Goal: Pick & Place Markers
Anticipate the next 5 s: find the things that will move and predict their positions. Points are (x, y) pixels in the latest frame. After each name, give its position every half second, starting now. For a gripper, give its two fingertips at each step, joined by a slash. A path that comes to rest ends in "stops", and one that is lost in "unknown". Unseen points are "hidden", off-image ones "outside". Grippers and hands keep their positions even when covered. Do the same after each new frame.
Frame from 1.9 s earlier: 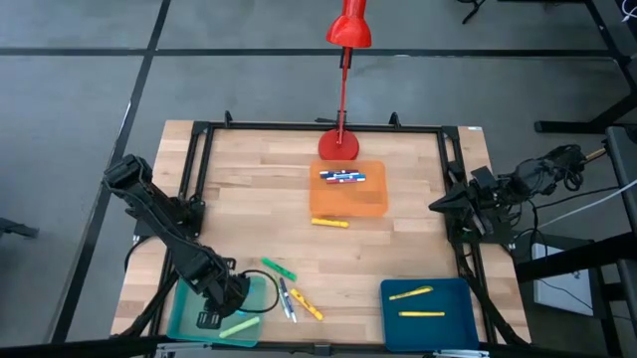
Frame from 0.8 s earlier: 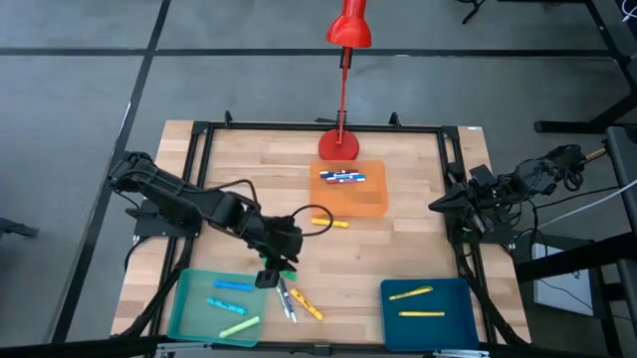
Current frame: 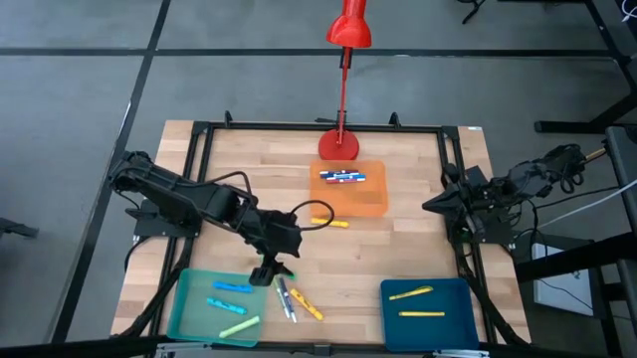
robot's left gripper: (299, 258)/(293, 275) (299, 259)/(293, 275) (297, 264)/(292, 279) (287, 265)/(280, 278) (286, 261)/(275, 272) (284, 264)/(276, 273) (280, 270)/(279, 271) stops

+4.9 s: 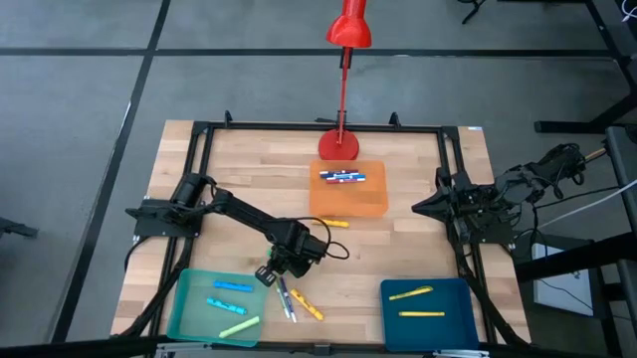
green marker: (283, 263) (286, 260) (281, 265) (281, 267) (281, 266) (284, 261) (291, 256) (298, 261) (300, 273) (301, 281) (299, 282)
robot's left gripper: (280, 271)/(280, 271) (287, 265)/(287, 265) (293, 263)/(286, 272) (288, 267)/(280, 278) (286, 268)/(284, 271) (287, 266)/(285, 269) (297, 255)/(295, 259) (313, 267)/(311, 270) (313, 277)/(312, 281) (310, 282)/(309, 287) (310, 282)/(309, 286)

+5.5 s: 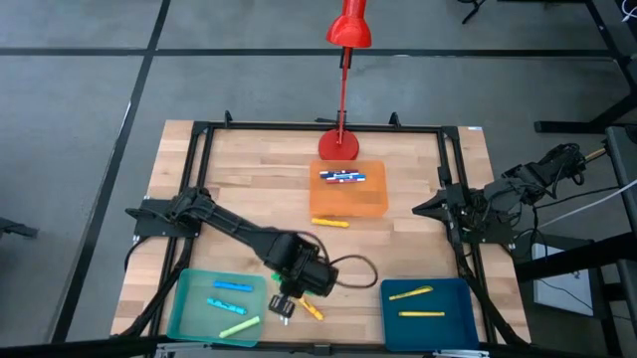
green marker: (292, 284) hidden hidden hidden (233, 303) (233, 302) (235, 298) stops
robot's left gripper: (301, 285)/(299, 289) (271, 298)/(269, 302) (236, 295)/(235, 299) (236, 291)/(232, 301) (239, 283)/(232, 297) (276, 250)/(273, 263) (310, 241)/(309, 246) (331, 229)/(331, 229) (328, 224)/(328, 224) stops

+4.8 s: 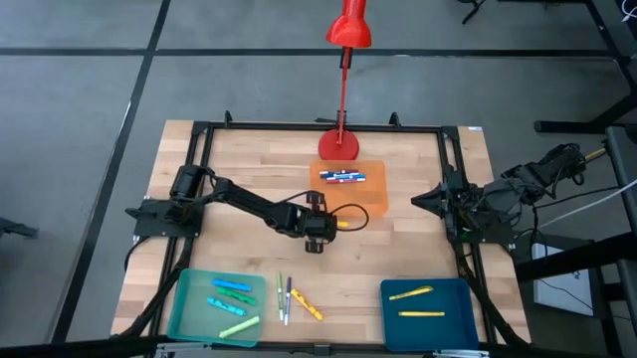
yellow marker: (329, 223) (329, 222) (329, 221) (329, 222) (329, 221) (330, 228) (332, 236) (333, 245) (332, 250) hidden hidden
robot's left gripper: (328, 219)/(328, 219) (327, 222)/(327, 222) (328, 223)/(328, 223) (327, 218)/(327, 218) (326, 217)/(326, 217) (325, 223)/(325, 223) (335, 233)/(335, 233) (341, 242)/(341, 249) (336, 247)/(338, 260) (330, 236)/(333, 247) (328, 236)/(330, 247)

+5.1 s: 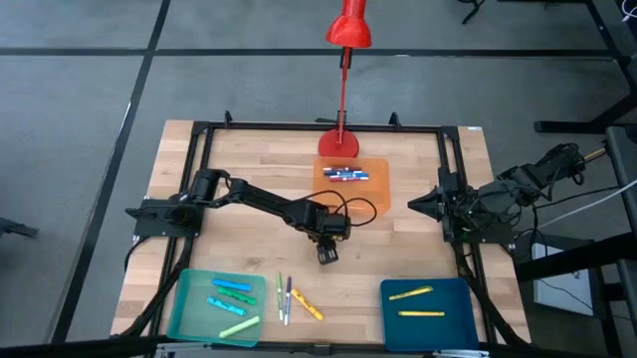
yellow marker: hidden hidden hidden (317, 251) (278, 286) (240, 308) (226, 311) (227, 313) (229, 316) (230, 321) (232, 325)
robot's left gripper: (327, 237)/(330, 246) (327, 240)/(328, 243) (325, 237)/(325, 241) (312, 251)/(312, 255) (269, 286)/(268, 291) (230, 308)/(229, 313) (221, 314)/(220, 318) (222, 314)/(222, 318) (222, 319)/(222, 323) (224, 330)/(224, 334) (224, 325)/(223, 333)

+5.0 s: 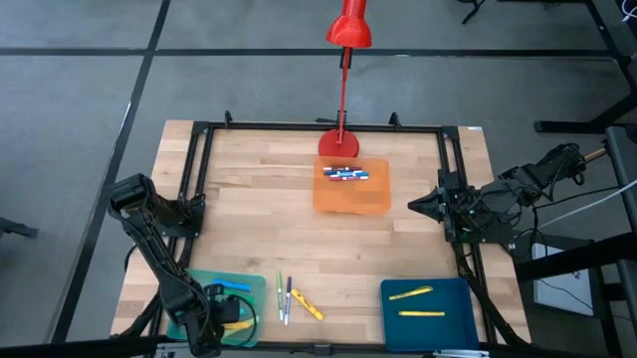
robot's left gripper: (224, 325)/(223, 333) (218, 326)/(218, 340) (237, 319)/(237, 330) (279, 304)/(278, 312) (307, 284)/(304, 290) (306, 286)/(305, 288) (310, 298)/(310, 299) (313, 300)/(312, 301) (315, 296)/(309, 305) (316, 291)/(309, 304) (319, 285)/(313, 298)
robot's right gripper: (407, 208)/(407, 207) (407, 208)/(407, 207) (407, 208)/(407, 207) (407, 208)/(407, 207) (407, 208)/(407, 207) (407, 208)/(407, 207) (407, 208)/(407, 207) (407, 208)/(407, 207) (407, 208)/(407, 207) (410, 222)/(409, 220) (412, 229)/(411, 228)

